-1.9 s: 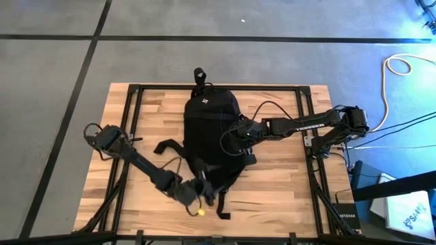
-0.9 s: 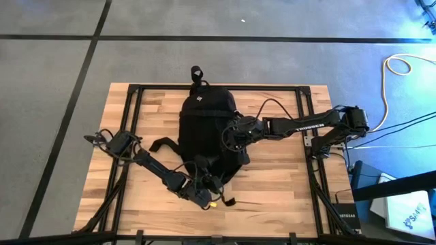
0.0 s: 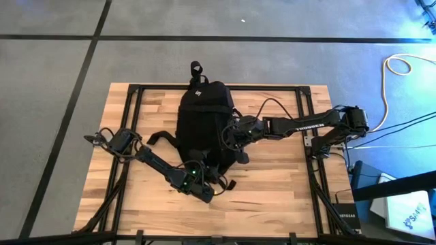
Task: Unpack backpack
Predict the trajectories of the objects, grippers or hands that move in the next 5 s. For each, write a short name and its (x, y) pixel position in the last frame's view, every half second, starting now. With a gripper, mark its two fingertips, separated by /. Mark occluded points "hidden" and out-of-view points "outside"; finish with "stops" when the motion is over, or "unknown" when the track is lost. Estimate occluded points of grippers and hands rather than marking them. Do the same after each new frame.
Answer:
black backpack: (206, 129) (206, 129) (213, 139) (217, 146) stops
robot's left gripper: (212, 146)/(219, 157) (220, 156)/(220, 156) (226, 173)/(226, 173) (226, 181)/(226, 181) stops
robot's right gripper: (222, 150)/(222, 150) (222, 151)/(222, 151) (220, 152)/(220, 152) (223, 140)/(223, 140) (228, 163)/(226, 154) (227, 168)/(228, 157) (228, 171)/(228, 165) (228, 167)/(228, 166) (233, 169)/(233, 169) (232, 172)/(232, 167) (229, 170)/(229, 168)

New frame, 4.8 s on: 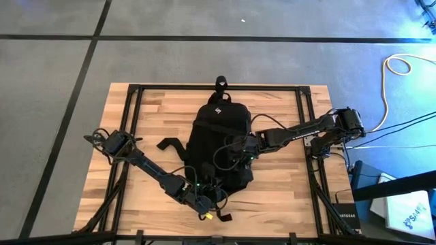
black backpack: (219, 148) (219, 148) (219, 148) (219, 148) (219, 148) (219, 148) (219, 148) (219, 148) (218, 149) (211, 144) (195, 136)
robot's left gripper: (226, 178)/(226, 178) (226, 178)/(226, 178) (226, 178)/(226, 178) (226, 178)/(226, 178) (228, 180)/(228, 180) (228, 181)/(228, 181) (228, 181)/(228, 181) (228, 181)/(228, 181) (226, 180)/(226, 180) (217, 174)/(217, 174) (186, 167)/(186, 167)
robot's right gripper: (231, 172)/(231, 167) (231, 169)/(231, 169) (230, 169)/(230, 167) (230, 169)/(230, 169) (229, 162)/(229, 162) (229, 150)/(229, 150) (231, 132)/(231, 132) (232, 118)/(232, 118) (231, 123)/(231, 122) (234, 145)/(232, 127) (248, 156)/(246, 141)

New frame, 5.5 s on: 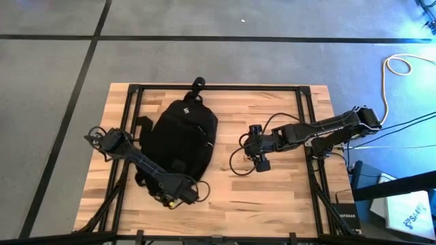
robot's left gripper: (169, 179)/(169, 180) (184, 173)/(181, 183) (196, 160)/(195, 175) (215, 156)/(216, 171) (212, 140)/(216, 156) (215, 143)/(216, 153) (215, 150)/(215, 150) (210, 149)/(210, 149) (173, 133)/(173, 133) (160, 128)/(160, 128) (163, 136)/(163, 136)
robot's right gripper: (248, 157)/(246, 143) (248, 155)/(247, 137) (242, 156)/(241, 137) (239, 156)/(238, 136) (238, 157)/(237, 136) (238, 154)/(238, 137) (238, 147)/(238, 147) (244, 140)/(244, 140) (284, 121)/(284, 121) (284, 120)/(284, 120) (280, 127)/(280, 127)

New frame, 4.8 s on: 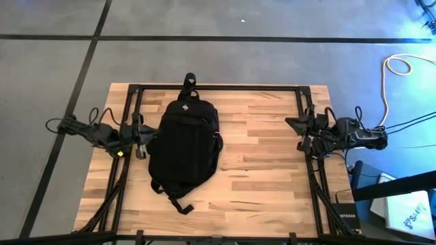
robot's left gripper: (161, 131)/(161, 131) (167, 141)/(167, 141) (167, 140)/(167, 140) stops
robot's right gripper: (285, 120)/(285, 120) (274, 136)/(274, 136) (271, 140)/(271, 140) stops

